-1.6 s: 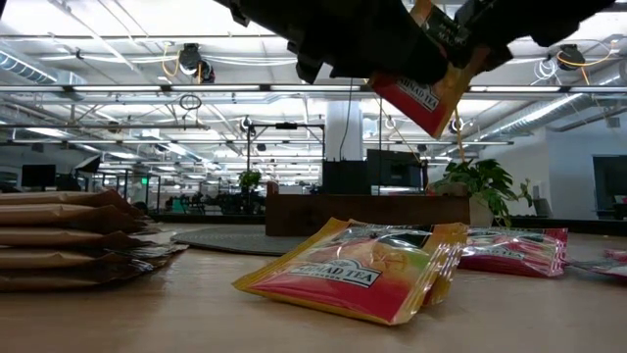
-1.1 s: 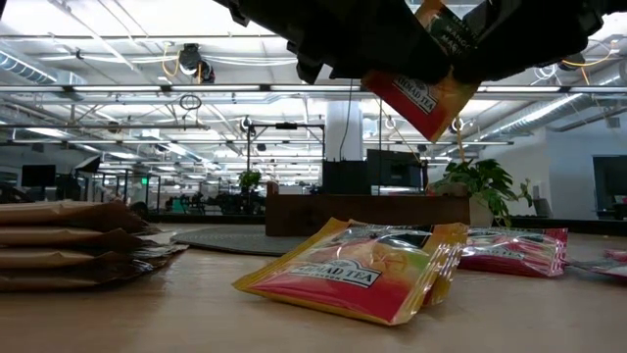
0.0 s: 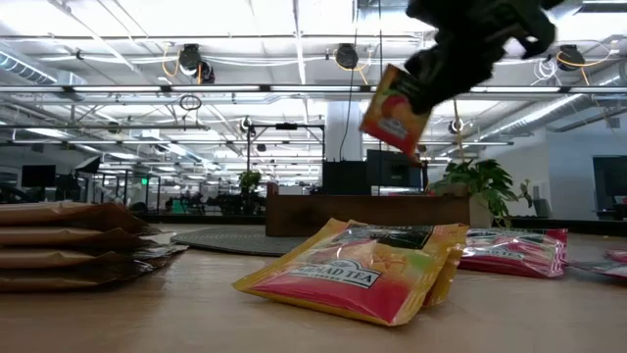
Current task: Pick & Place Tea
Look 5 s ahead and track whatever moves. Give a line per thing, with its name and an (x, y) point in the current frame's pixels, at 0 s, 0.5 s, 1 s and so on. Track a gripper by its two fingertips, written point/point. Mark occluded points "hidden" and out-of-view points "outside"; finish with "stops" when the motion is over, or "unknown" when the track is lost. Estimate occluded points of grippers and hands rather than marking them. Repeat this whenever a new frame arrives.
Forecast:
orange mango tea packet: (398, 111) (379, 136) (364, 159) (365, 176) (365, 191) (365, 201) (360, 200) (360, 201) hidden hidden hidden
right gripper: (415, 110)/(410, 102) (393, 133)/(389, 127) (375, 156)/(372, 151) (377, 175)/(373, 169) (376, 190)/(372, 184) (375, 201)/(370, 195) (374, 200)/(368, 194) (371, 192)/(366, 185) (368, 158)/(364, 153) (374, 171)/(367, 164) (373, 185)/(366, 177)

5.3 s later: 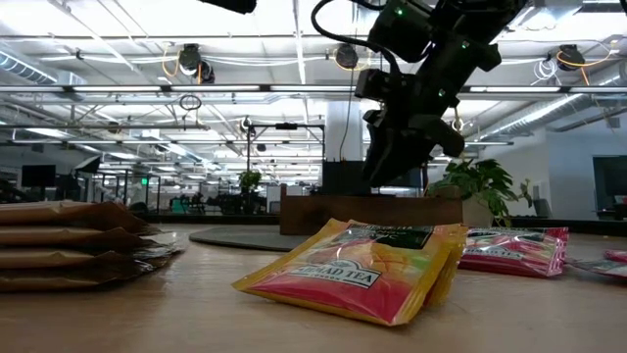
left gripper: (254, 6)/(247, 11) (258, 11)/(250, 17) (258, 11)/(250, 17) (258, 11)/(250, 17) (258, 11)/(250, 17) (258, 12)/(250, 18) (258, 19)/(251, 25) (259, 25)/(252, 32) (263, 28)/(256, 35) (263, 34)/(256, 40) (261, 41)/(254, 48)
right gripper: (372, 186)/(364, 178) (371, 187)/(363, 179) (371, 188)/(363, 180) (374, 199)/(366, 190) (375, 201)/(369, 193) (374, 198)/(369, 191) (371, 185)/(366, 179) (367, 173)/(363, 168) (379, 189)/(374, 183) (374, 196)/(369, 190) (372, 167)/(371, 156)

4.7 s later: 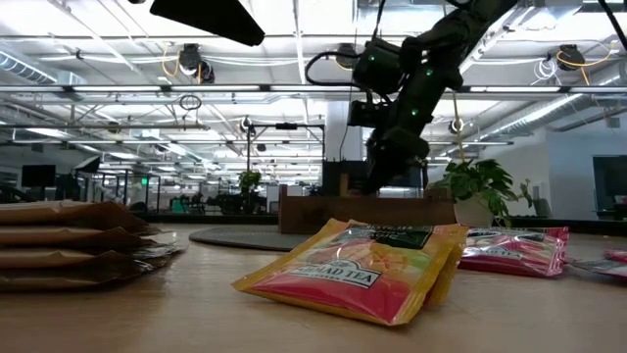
stack of tan tea packets: (74, 246) (74, 246) (74, 246) (74, 246) (74, 246) (74, 246) (84, 248) (106, 251) (129, 255) (143, 257) (143, 257)
left gripper: (263, 36)/(256, 43) (259, 45)/(253, 52) (256, 53)/(250, 60) (230, 86)/(224, 93) (141, 97)/(134, 105) (36, 77)/(28, 86) outside outside outside (35, 46)/(27, 54) (33, 48)/(25, 56)
right gripper: (366, 194)/(362, 189) (376, 148)/(377, 134) (386, 102)/(391, 80) (425, 111)/(424, 79) (424, 130)/(414, 87) (320, 140)/(329, 120) (227, 148)/(275, 171) (219, 168)/(276, 186) (211, 187)/(276, 200) (198, 200)/(270, 212) (178, 203)/(256, 219)

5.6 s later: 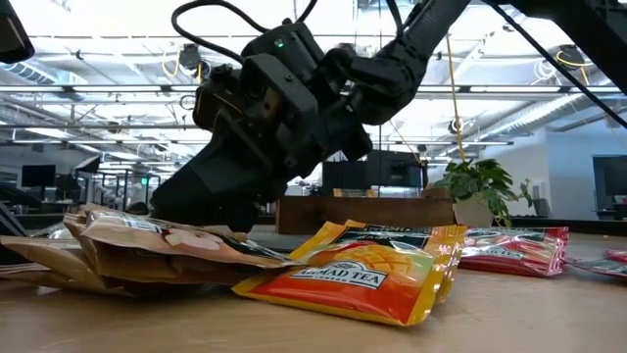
tan fruit tea packet: (83, 236) (82, 236) (83, 228) (84, 219) (86, 210) (95, 174) (197, 54) (342, 48) (358, 73) (369, 95) (351, 101)
left gripper: (31, 51)/(24, 59) (31, 51)/(24, 59) (39, 51)/(30, 59) (48, 52)/(39, 60) (57, 52)/(47, 61) outside outside (216, 27)/(204, 50) (284, 52)/(266, 77) (342, 77)/(322, 100) (337, 94)/(329, 98)
right gripper: (153, 206)/(238, 227) (132, 212)/(234, 229) (127, 212)/(231, 229) (126, 212)/(227, 228) (126, 211)/(224, 227) (144, 184)/(162, 187) (249, 71)/(256, 76) (380, 73)/(386, 81) (391, 97)/(397, 102) (398, 117)/(403, 120) (380, 122)/(386, 122)

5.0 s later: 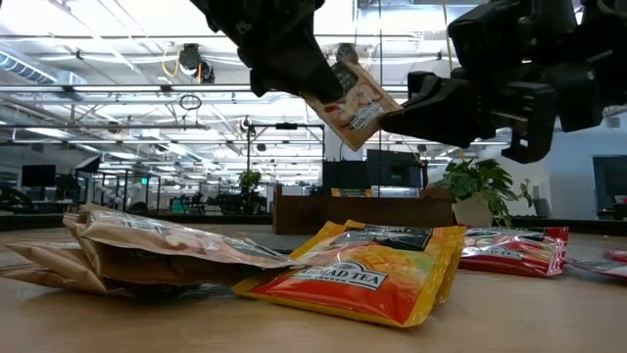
tan fruit tea packet: (353, 102) (321, 92) (311, 120) (302, 150) (297, 176) (302, 190) (305, 200) stops
left gripper: (339, 94)/(331, 99) (311, 86)/(305, 88) (302, 112)/(297, 113) (294, 141)/(289, 141) (289, 166)/(285, 164) (293, 180)/(289, 177) (297, 174)/(292, 171) (286, 154)/(280, 152) (266, 176)/(261, 171) (272, 186)/(267, 183) (269, 193)/(264, 190)
right gripper: (380, 121)/(385, 124) (375, 140)/(407, 103) (382, 154)/(406, 126) (389, 167)/(404, 152) (394, 176)/(403, 169) (394, 176)/(403, 169) (399, 162)/(406, 156) (429, 130)/(433, 126) (466, 139)/(471, 135) (461, 182)/(466, 179) (455, 203)/(459, 200)

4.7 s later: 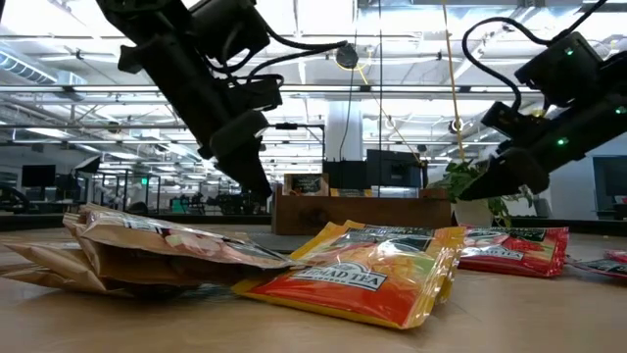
orange mango tea packet: (351, 208) (351, 208) (352, 204) (353, 199) (355, 195) hidden hidden hidden hidden hidden hidden
tan fruit tea packet: (306, 200) (306, 200) (307, 193) (309, 186) (311, 179) (307, 186) (303, 193) (299, 199) stops
wooden tea box: (362, 215) (362, 215) (364, 210) (367, 206) (370, 201) (368, 206) (365, 211) (362, 216) stops
left gripper: (269, 195)/(265, 191) (268, 191)/(264, 189) (276, 187)/(271, 184) (283, 182)/(278, 179) (290, 177)/(285, 175) (280, 187)/(275, 184) (270, 197)/(265, 193) (260, 207)/(256, 202) (248, 211)/(246, 204) (237, 216)/(237, 205) (227, 220)/(229, 207)
right gripper: (459, 197)/(464, 194) (451, 208)/(455, 205) (455, 208)/(459, 204) (459, 207)/(463, 204) (463, 207)/(467, 203) (462, 208)/(466, 204) (460, 210)/(464, 206) (458, 211)/(462, 207) (463, 214)/(471, 197) (467, 217)/(479, 187) (470, 220)/(486, 179)

